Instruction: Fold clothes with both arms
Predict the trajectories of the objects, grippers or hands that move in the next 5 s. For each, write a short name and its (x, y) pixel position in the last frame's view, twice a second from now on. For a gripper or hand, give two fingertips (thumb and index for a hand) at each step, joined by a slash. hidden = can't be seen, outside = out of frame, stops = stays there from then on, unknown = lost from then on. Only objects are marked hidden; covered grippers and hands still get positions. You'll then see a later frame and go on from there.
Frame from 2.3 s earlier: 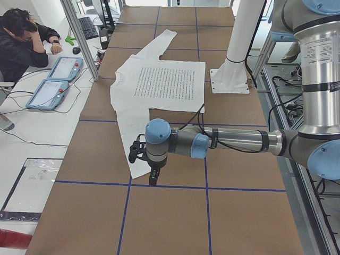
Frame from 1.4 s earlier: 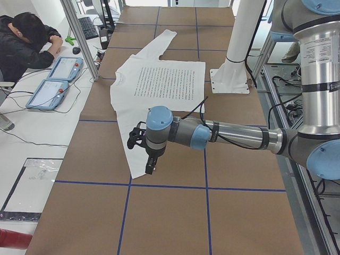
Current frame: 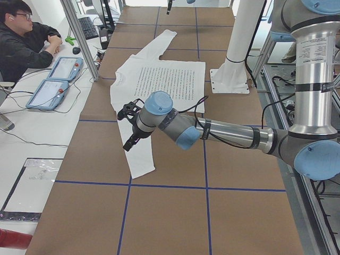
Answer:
human hand on the left: (55, 41)/(59, 39) (55, 41)/(59, 39) (55, 41)/(59, 40) (55, 41)/(59, 40) (54, 40)/(59, 39) (54, 41)/(59, 40) (56, 42)/(61, 44) stops
human hand on the right: (49, 40)/(54, 45) (49, 41)/(54, 48) (49, 42)/(55, 50) (49, 43)/(55, 52) stops
robot's left gripper: (128, 148)/(140, 135) (128, 149)/(141, 136) (129, 149)/(141, 136) (129, 150)/(141, 136) (129, 150)/(141, 137) (129, 150)/(141, 137) (129, 150)/(141, 137) (129, 151)/(141, 137) (129, 152)/(142, 138) (130, 153)/(142, 140) (130, 155)/(142, 141)
robot's right gripper: (168, 16)/(168, 12) (171, 31)/(172, 28) (172, 35)/(173, 32) (173, 34)/(173, 33) (172, 34)/(172, 33) (162, 33)/(162, 32) (149, 33)/(149, 33) (138, 36)/(138, 35) (133, 52)/(133, 52) (138, 66)/(138, 66) (144, 76)/(144, 76)

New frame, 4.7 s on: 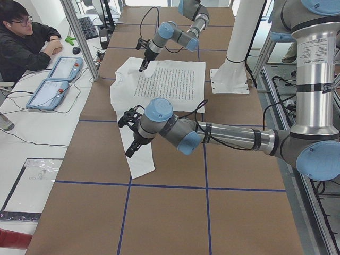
robot's left gripper: (130, 154)/(142, 140) (130, 156)/(142, 142) (130, 156)/(142, 142) (127, 152)/(139, 138) (122, 150)/(136, 138) (130, 154)/(142, 142) (139, 162)/(150, 150) (144, 170)/(154, 159) (146, 172)/(156, 162) (148, 171)/(155, 164) (149, 171)/(155, 164)
robot's right gripper: (140, 71)/(140, 71) (147, 79)/(147, 79) (148, 82)/(149, 79) (144, 80)/(146, 72) (133, 63)/(136, 56) (136, 39)/(138, 33) (143, 23)/(142, 17) (146, 19)/(145, 14) stops

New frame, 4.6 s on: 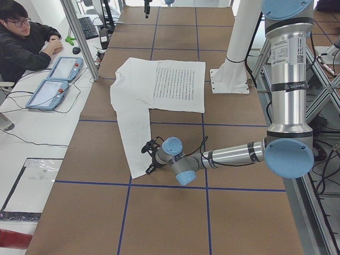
white long-sleeved printed shirt: (152, 96) (152, 96) (152, 96) (152, 95) (153, 92) (154, 90) (156, 87) (157, 85) stops
robot's left gripper: (148, 171)/(155, 164) (149, 170)/(154, 165) (151, 165)/(151, 165) (145, 151)/(145, 151) (131, 121)/(131, 121) (119, 85)/(119, 84) (130, 58)/(130, 58) (153, 56)/(153, 56) (163, 56)/(163, 56) (165, 59)/(168, 53) (153, 66)/(160, 58)
robot's right gripper: (147, 19)/(146, 14) (147, 19)/(146, 14) (147, 19)/(146, 14) (147, 19)/(146, 14) (147, 19)/(146, 14) (147, 19)/(146, 14) (147, 19)/(146, 14) (147, 19)/(146, 14) (147, 19)/(146, 14) (147, 19)/(146, 14) (144, 25)/(144, 20)

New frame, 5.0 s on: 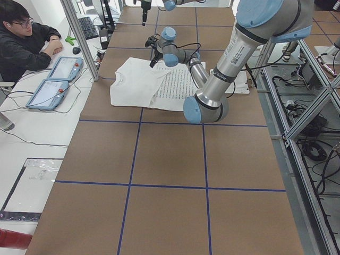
robot's left gripper: (152, 67)/(158, 59) (132, 80)/(143, 74) (128, 85)/(139, 79) (128, 86)/(139, 80) stops
robot's right gripper: (144, 26)/(144, 21) (147, 45)/(149, 38) (153, 63)/(155, 55) (152, 75)/(155, 68) (156, 79)/(157, 73) (156, 79)/(157, 73) (156, 78)/(157, 74) (156, 76)/(156, 76) (157, 67)/(157, 67) (159, 62)/(159, 62) (157, 62)/(158, 56)

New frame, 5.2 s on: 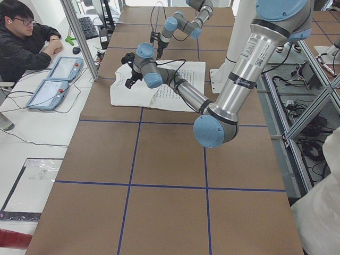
human hand on the left: (57, 43)/(62, 45) (57, 43)/(62, 45) (57, 43)/(62, 45) (57, 43)/(62, 45) (57, 43)/(62, 45) (57, 43)/(62, 45) (50, 39)/(54, 40) (36, 32)/(39, 30) (25, 27)/(28, 22) stops
robot's left gripper: (130, 88)/(140, 81) (149, 92)/(156, 82) (173, 99)/(177, 88) (191, 108)/(193, 97) (198, 112)/(200, 103) (200, 113)/(201, 105) (200, 112)/(201, 107) (201, 110)/(201, 109) (201, 106)/(201, 106) (201, 98)/(201, 98) (202, 94)/(202, 94)
robot's right gripper: (157, 59)/(158, 53) (170, 52)/(171, 45) (184, 52)/(186, 46) (187, 52)/(189, 46) (187, 52)/(189, 46) (187, 53)/(189, 47) (188, 53)/(189, 47) (188, 53)/(190, 47) (189, 54)/(191, 48) (195, 57)/(197, 52) (200, 63)/(201, 59)

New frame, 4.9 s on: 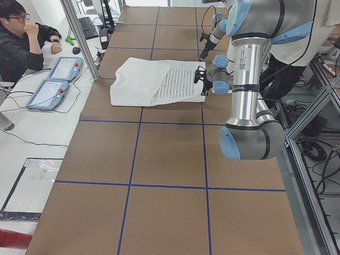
white long-sleeved printed shirt: (157, 82) (157, 82) (157, 82) (157, 82) (157, 82) (159, 81) (167, 80) (168, 79) (160, 81) (159, 82) (157, 83)
robot's left gripper: (202, 95)/(202, 95) (202, 94)/(202, 94) (202, 94)/(202, 94) (202, 93)/(202, 93) (202, 92)/(202, 92) (203, 88)/(203, 88) (209, 68)/(209, 68) (197, 60)/(197, 59) (165, 65)/(165, 65) (143, 81)/(143, 81) (135, 97)/(135, 97)
robot's right gripper: (199, 62)/(200, 58) (201, 64)/(201, 61) (201, 65)/(202, 61) (202, 65)/(203, 62) (202, 64)/(203, 63) (201, 56)/(201, 56) (204, 37)/(204, 36) (196, 31)/(196, 31) (175, 29)/(175, 28) (156, 39)/(156, 39) (145, 50)/(146, 50)

